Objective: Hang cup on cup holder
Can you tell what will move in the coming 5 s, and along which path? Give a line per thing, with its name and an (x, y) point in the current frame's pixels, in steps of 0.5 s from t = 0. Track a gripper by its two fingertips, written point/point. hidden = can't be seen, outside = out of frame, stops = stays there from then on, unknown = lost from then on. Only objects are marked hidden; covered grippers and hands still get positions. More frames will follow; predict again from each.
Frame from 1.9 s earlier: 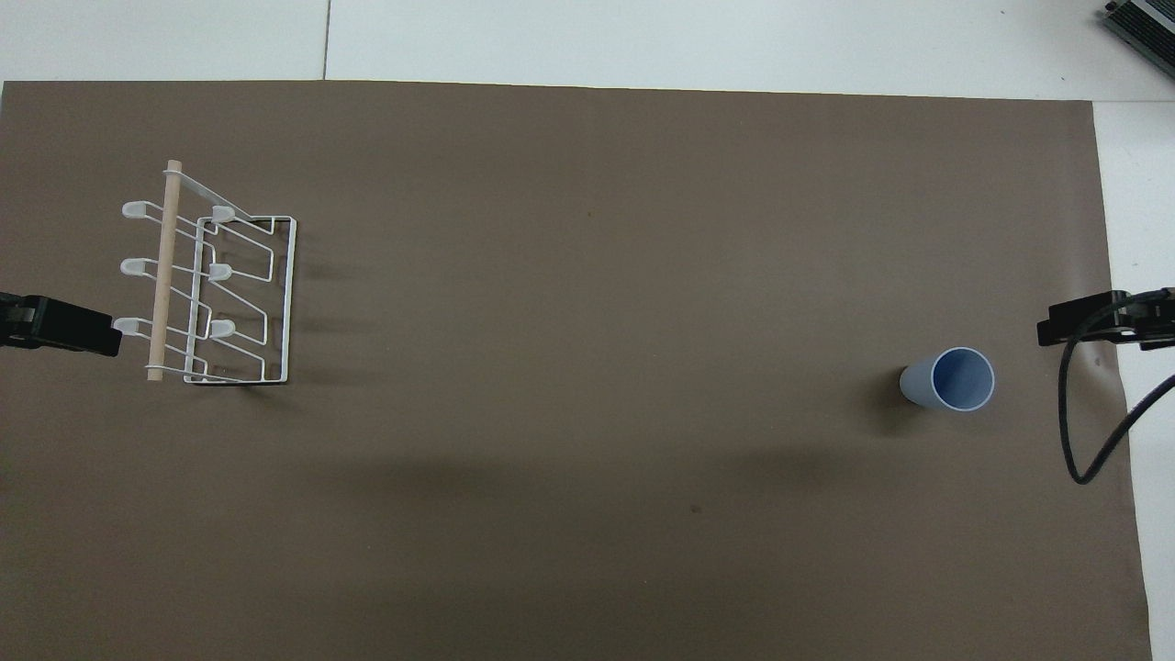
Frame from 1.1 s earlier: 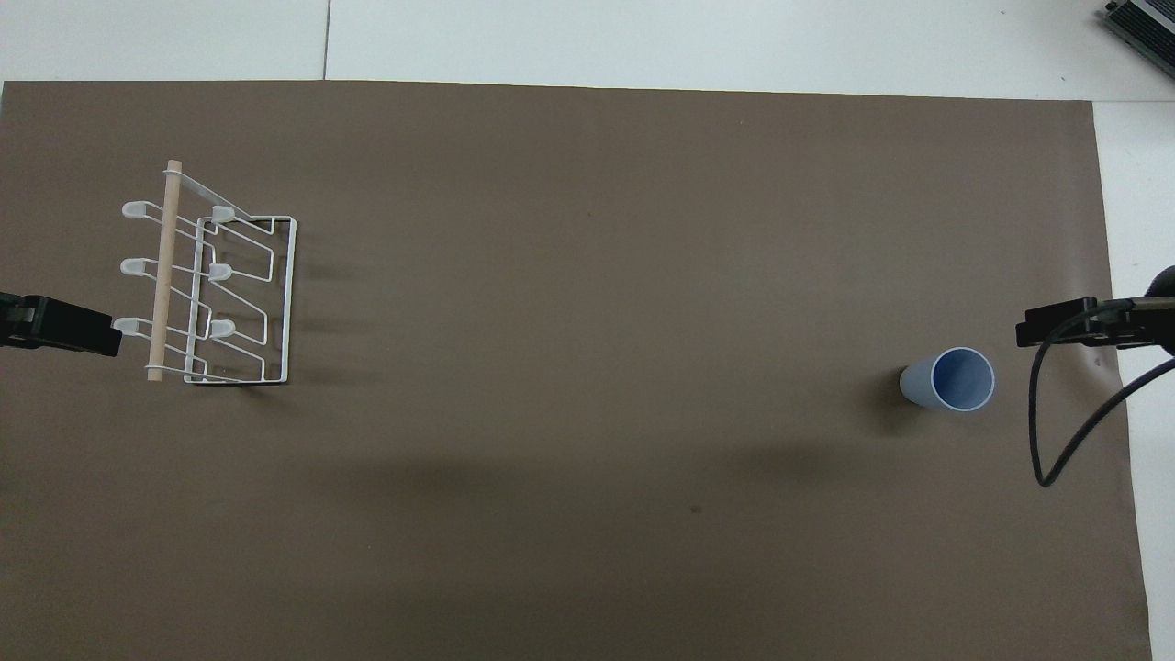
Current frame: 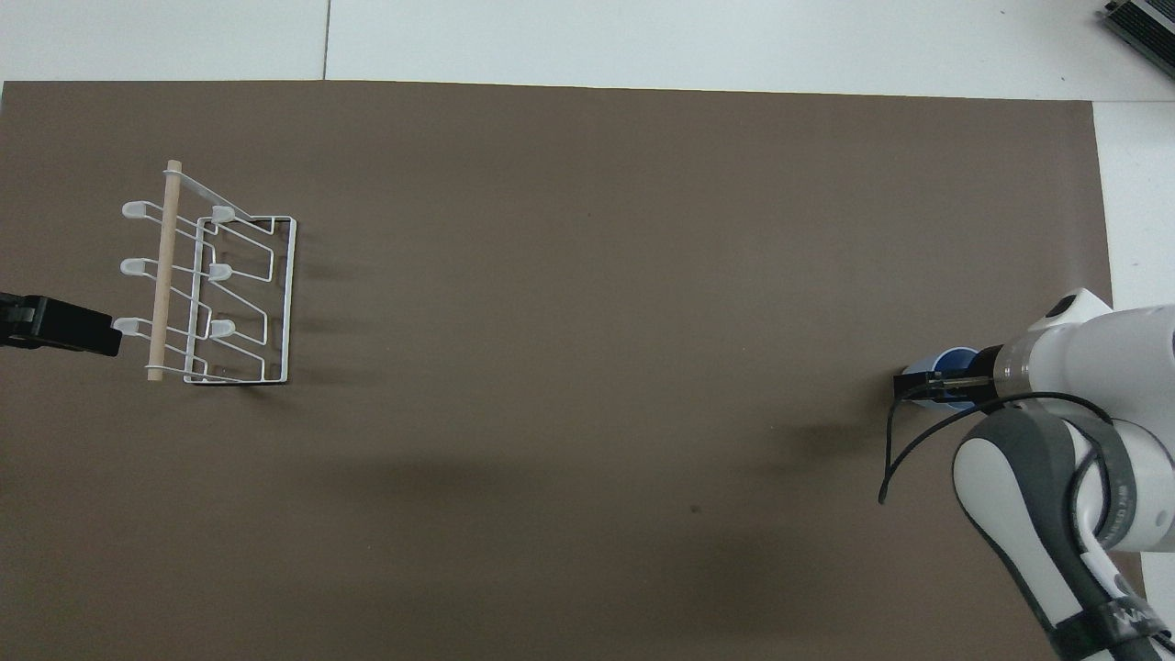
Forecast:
blue plastic cup: (947, 380) (947, 380) (947, 380) (947, 380) (962, 387) (1009, 350) (961, 334) (820, 353) (608, 424) (524, 473) (477, 442)
robot's left gripper: (106, 341)/outside (106, 341)/outside (106, 341)/outside (106, 341)/outside (107, 349)/(1, 340) (107, 349)/(1, 341) (109, 354)/(3, 345) (114, 356)/(8, 346) (166, 388)/(77, 358) (221, 457)/(169, 383) (269, 484)/(260, 384)
robot's right gripper: (977, 388)/(905, 389) (952, 390)/(884, 391) (943, 392)/(885, 393) (916, 397)/(910, 397) (931, 395)/(927, 395) (1004, 331)/(998, 331) (931, 333)/(925, 333) (751, 378)/(746, 379) (573, 420)/(568, 419) (496, 444)/(491, 440) (461, 389)/(459, 381)

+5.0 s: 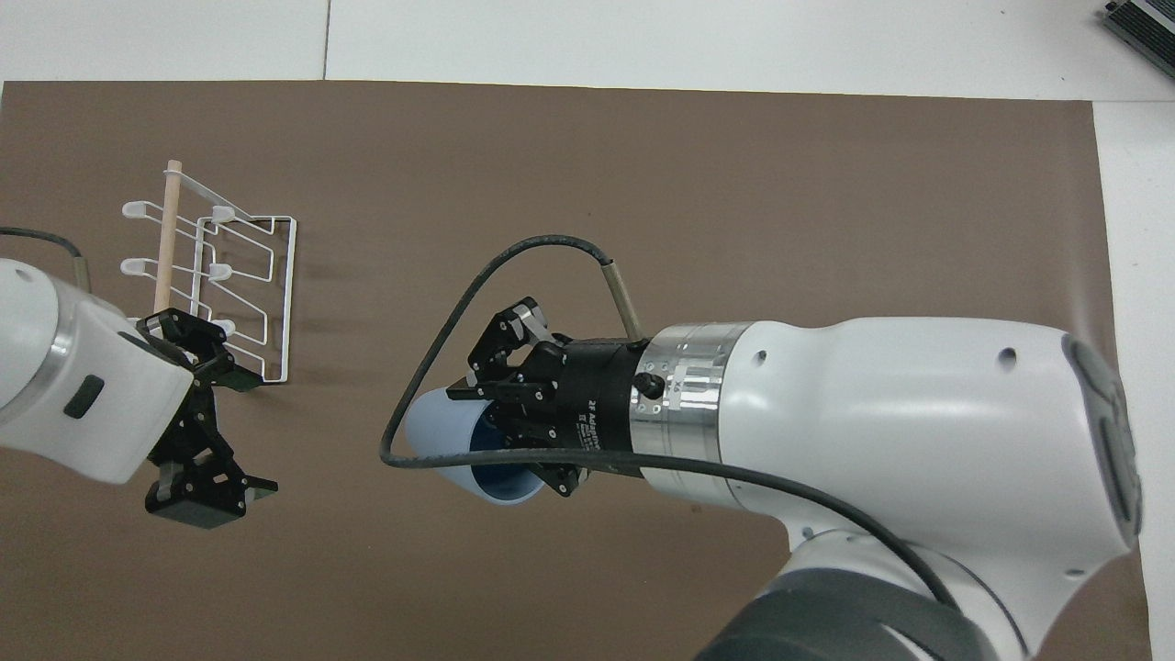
blue plastic cup: (477, 444) (468, 419) (468, 417) (474, 403) (479, 397) (479, 395) (479, 395) (480, 393) (482, 390) (474, 389) (444, 386)
robot's left gripper: (264, 484)/(252, 385) (337, 470)/(340, 365) (399, 485)/(396, 381) (429, 474)/(424, 366) (430, 452)/(420, 342) (449, 429)/(436, 318) (479, 443)/(468, 328) (487, 431)/(478, 330) (487, 434)/(479, 336) (480, 435)/(472, 341) (393, 418)/(389, 329)
robot's right gripper: (461, 394)/(459, 387) (460, 367)/(458, 359) (463, 361)/(461, 353) (469, 351)/(467, 343) (472, 342)/(471, 334) (472, 342)/(471, 334) (472, 342)/(471, 334) (474, 340)/(472, 332) (474, 348)/(470, 324) (490, 394)/(465, 283) (494, 397)/(467, 278)

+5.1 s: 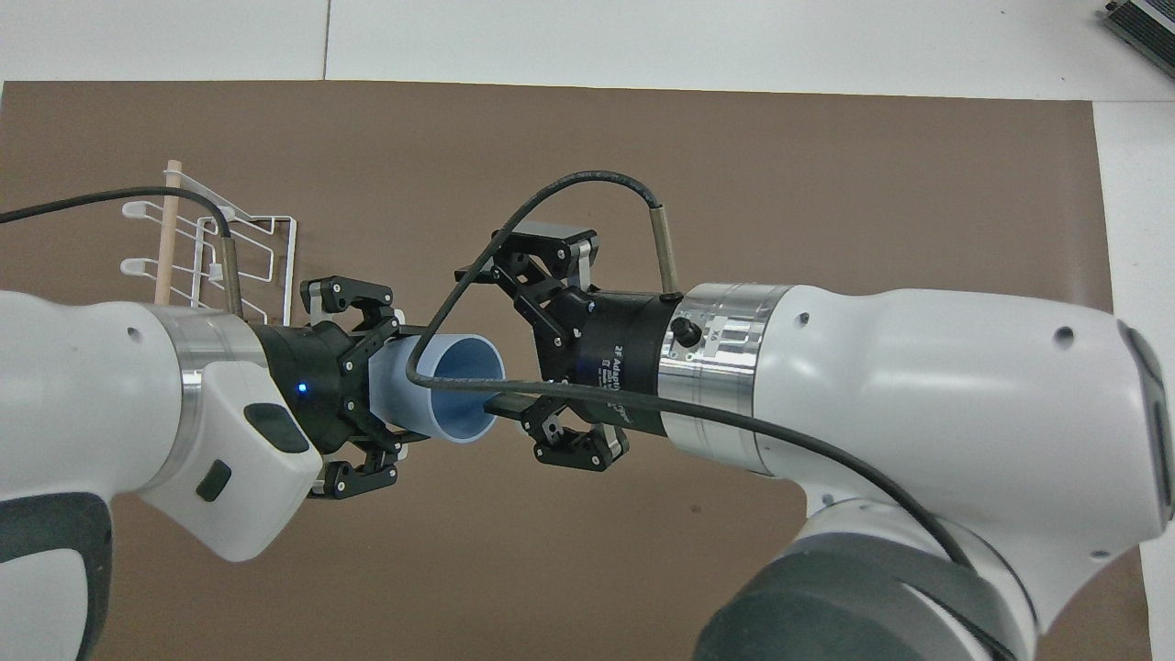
blue plastic cup: (437, 386) (216, 342) (202, 338) (145, 314) hidden hidden hidden hidden hidden hidden hidden
robot's left gripper: (357, 410)/(353, 322) (195, 386)/(178, 301) (113, 359)/(90, 278) (106, 272)/(92, 195) (131, 250)/(119, 179) (143, 250)/(125, 180) (145, 257)/(129, 188) (135, 250)/(127, 181) (147, 243)/(144, 174) (157, 243)/(154, 160) (166, 247)/(159, 165)
robot's right gripper: (494, 397)/(467, 278) (493, 395)/(466, 274) (511, 368)/(468, 258) (575, 297)/(523, 203) (675, 254)/(625, 172) (774, 256)/(704, 213) (919, 312)/(832, 321) (979, 333)/(891, 337) (1002, 330)/(914, 331) (1099, 301)/(1010, 316) (1112, 301)/(1022, 315)

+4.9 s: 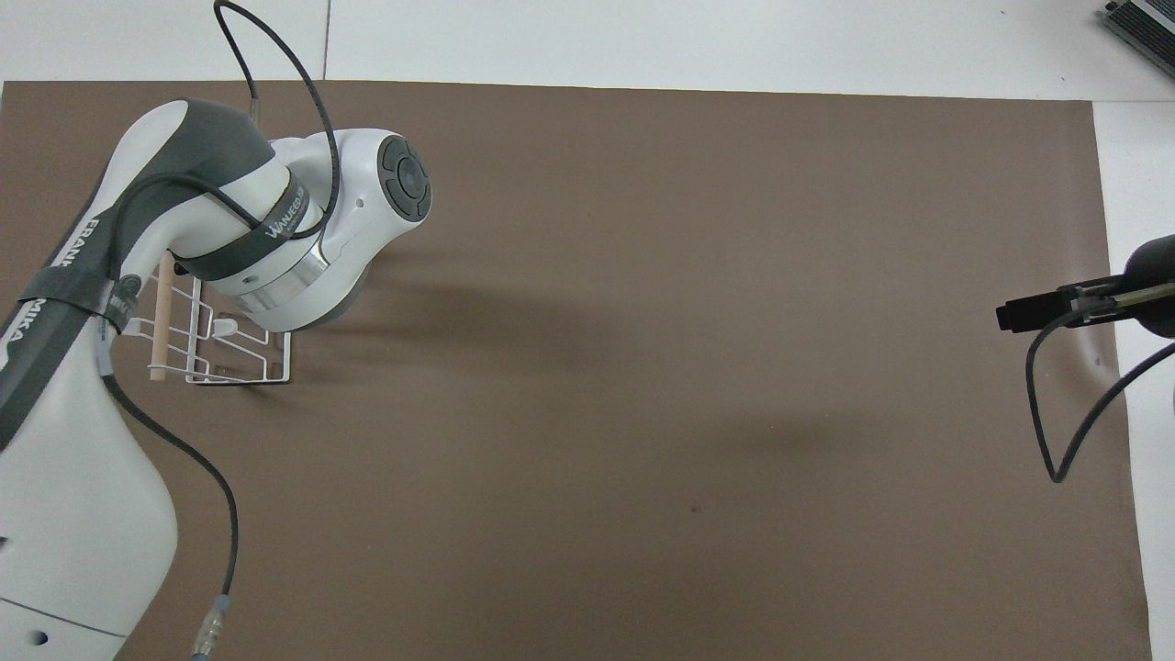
robot's left gripper: (158, 243)/(154, 160) (180, 268)/(159, 185) (139, 291)/(87, 209) (154, 306)/(75, 246) (154, 282)/(51, 261) (159, 294)/(58, 275) (157, 304)/(56, 285) stops

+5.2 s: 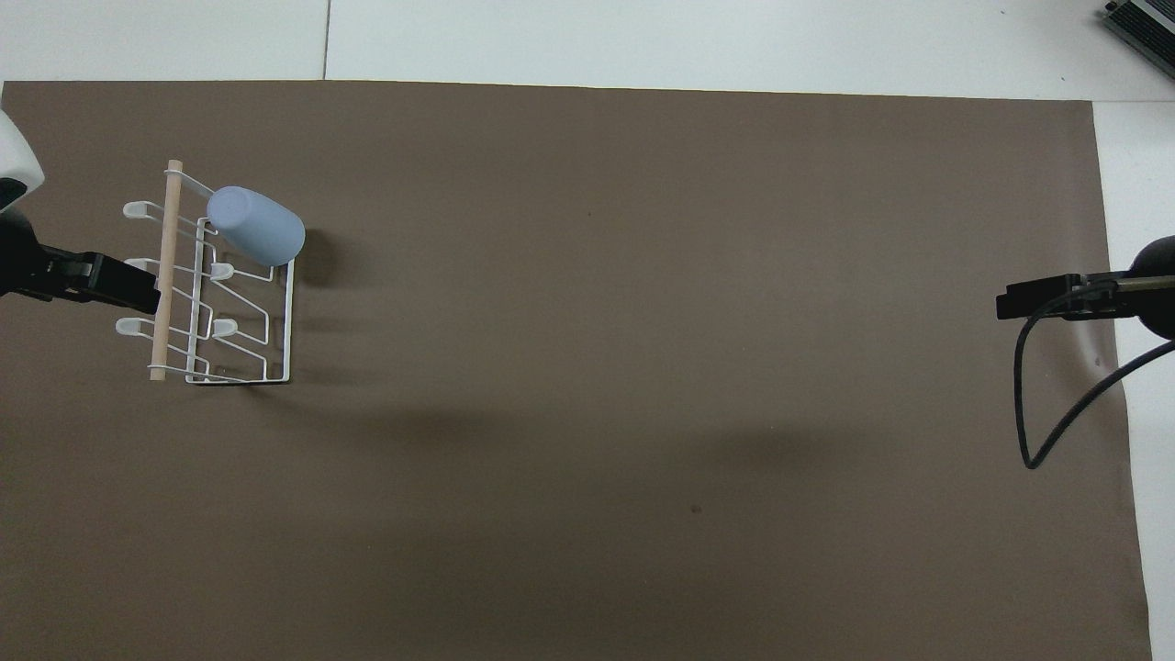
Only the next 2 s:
robot's left gripper: (147, 300)/(48, 289) (121, 306)/(17, 295) (98, 319)/outside (69, 335)/outside (75, 337)/outside

